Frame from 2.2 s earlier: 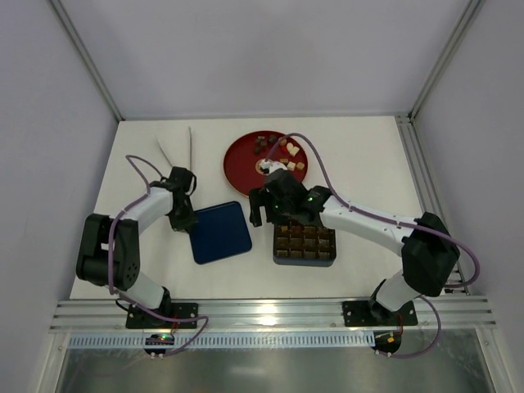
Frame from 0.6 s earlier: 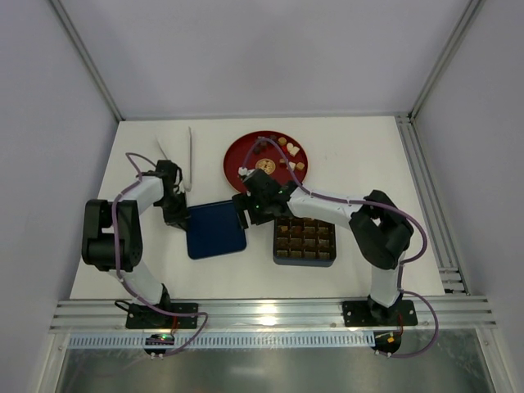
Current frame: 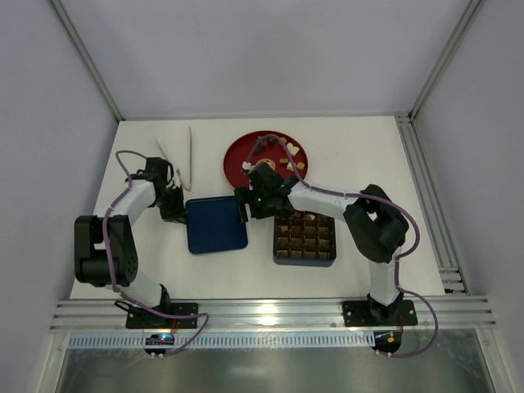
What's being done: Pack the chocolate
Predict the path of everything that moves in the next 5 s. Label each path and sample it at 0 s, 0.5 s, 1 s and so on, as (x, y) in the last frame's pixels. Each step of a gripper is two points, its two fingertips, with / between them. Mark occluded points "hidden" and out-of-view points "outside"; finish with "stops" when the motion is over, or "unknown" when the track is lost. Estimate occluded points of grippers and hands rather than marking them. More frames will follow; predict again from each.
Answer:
dark blue tin lid: (216, 224) (216, 221) (218, 219) (220, 212) (223, 203) (230, 194) (241, 191) (284, 166) (301, 155) (306, 157) (306, 158)
robot's left gripper: (187, 222)/(187, 222) (188, 218)/(188, 218) (189, 216)/(189, 216) (189, 212)/(189, 212) (192, 202)/(192, 202) (199, 195)/(200, 194) (191, 178)/(210, 176) (241, 162)/(265, 184) (285, 179)/(300, 205) (292, 167)/(305, 189) (306, 169)/(313, 184)
robot's right gripper: (238, 222)/(257, 218) (233, 216)/(251, 213) (232, 217)/(248, 217) (233, 213)/(243, 214) (234, 203)/(239, 204) (238, 198)/(239, 198) (249, 194)/(249, 195) (292, 168)/(292, 169) (310, 158)/(311, 159) (315, 162)/(316, 163) (316, 163)/(317, 164)

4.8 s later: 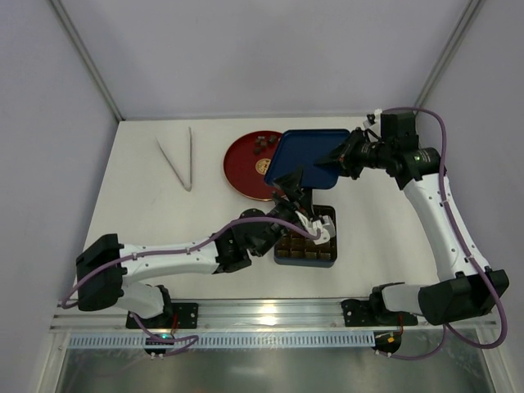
dark blue tin lid: (306, 158) (306, 158) (305, 155) (301, 158) (285, 163) (271, 172) (278, 193) (284, 210) (286, 219) (286, 226) (285, 232)
blue chocolate box with compartments: (305, 235) (305, 235) (305, 235) (305, 235) (305, 235) (305, 235) (305, 235) (300, 235) (294, 235) (291, 236) (290, 236)
robot's left gripper: (303, 168)/(312, 185) (311, 173)/(312, 176) (311, 172)/(312, 174) (309, 178)/(310, 180) (295, 164)/(296, 165) (266, 153)/(268, 153) (265, 181)/(265, 180) (265, 190)/(265, 189) (266, 201)/(266, 200) (268, 211)/(268, 209) (268, 218)/(269, 213)
robot's right gripper: (316, 163)/(317, 164) (315, 162)/(316, 164) (309, 154)/(319, 170) (319, 140)/(336, 160) (353, 134)/(374, 154) (354, 201)/(369, 214) (348, 221)/(356, 227) (332, 227)/(339, 231) (324, 226)/(331, 230) stops

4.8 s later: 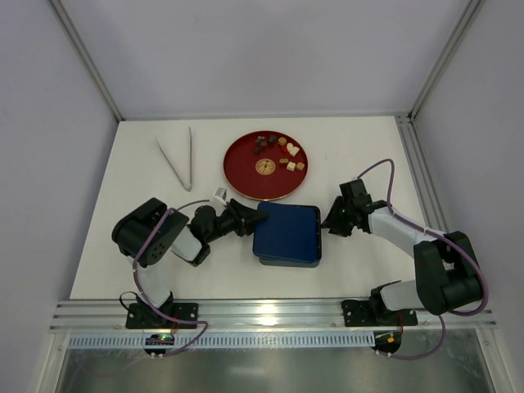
dark blue tin lid: (285, 232) (285, 233) (281, 230) (280, 231) stops
robot's left gripper: (268, 217)/(269, 213) (267, 220)/(268, 214) (262, 216)/(264, 209) (260, 220)/(264, 213) (259, 219)/(264, 213) (254, 220)/(262, 213) (247, 217)/(256, 210) (245, 219)/(252, 213) (241, 225)/(250, 218) (242, 227)/(250, 221) (244, 232)/(252, 228)

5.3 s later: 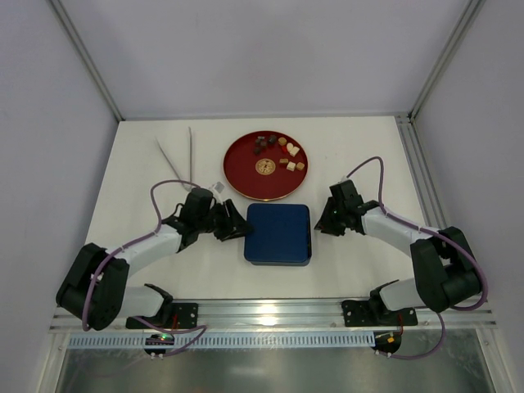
robot's left gripper: (245, 233)/(252, 229) (248, 230)/(255, 226) (250, 227)/(257, 223) (250, 226)/(257, 222) (247, 227)/(257, 221) (244, 220)/(257, 215) (241, 231)/(254, 228) (242, 217)/(257, 214) (246, 215)/(260, 212) (246, 211)/(259, 208) (248, 209)/(258, 204)
robot's right gripper: (316, 228)/(321, 230) (314, 229)/(317, 230) (313, 229)/(317, 231) (313, 230)/(316, 232) (313, 226)/(321, 229) (316, 213)/(328, 218) (306, 186)/(322, 189) (302, 202)/(319, 203) (296, 207)/(313, 209) (295, 206)/(310, 208) (294, 205)/(309, 208)

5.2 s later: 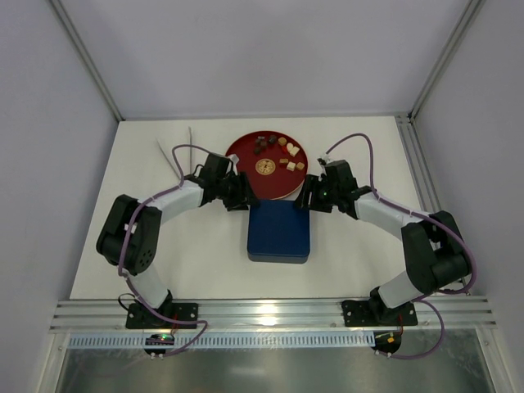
dark blue tin lid: (278, 228) (278, 227) (278, 226) (278, 226) (278, 227) (278, 235) (278, 237) (277, 238) (278, 240) (285, 235) (285, 232)
blue chocolate box with compartments: (278, 232) (278, 231) (278, 230) (278, 230) (278, 231) (278, 238) (277, 240) (277, 241) (278, 243) (285, 239) (285, 236)
robot's left gripper: (248, 208)/(259, 204) (250, 207)/(259, 204) (249, 207)/(257, 204) (249, 208)/(256, 204) (250, 210)/(256, 206) (254, 212)/(259, 209) (251, 212)/(257, 209) (244, 220)/(255, 215) (246, 229)/(255, 225) (253, 232)/(261, 227) (251, 230)/(260, 224)
robot's right gripper: (294, 205)/(308, 207) (294, 204)/(307, 207) (295, 201)/(305, 204) (295, 200)/(306, 203) (295, 199)/(307, 202) (300, 209)/(312, 212) (302, 211)/(317, 214) (310, 202)/(328, 208) (301, 221)/(315, 226) (296, 204)/(308, 208) (294, 203)/(307, 206)

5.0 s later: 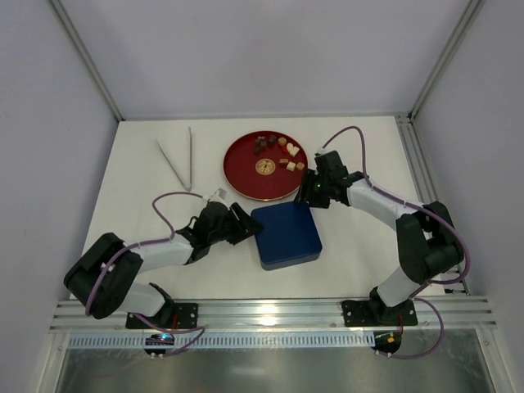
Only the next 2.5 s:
robot's left gripper: (252, 231)/(261, 225) (244, 224)/(255, 218) (242, 215)/(250, 211) (246, 211)/(252, 208) (247, 210)/(251, 207) (234, 206)/(249, 202)
robot's right gripper: (295, 202)/(307, 205) (293, 205)/(307, 207) (293, 205)/(307, 207) (292, 205)/(306, 208) (293, 205)/(306, 207) (300, 196)/(322, 201)

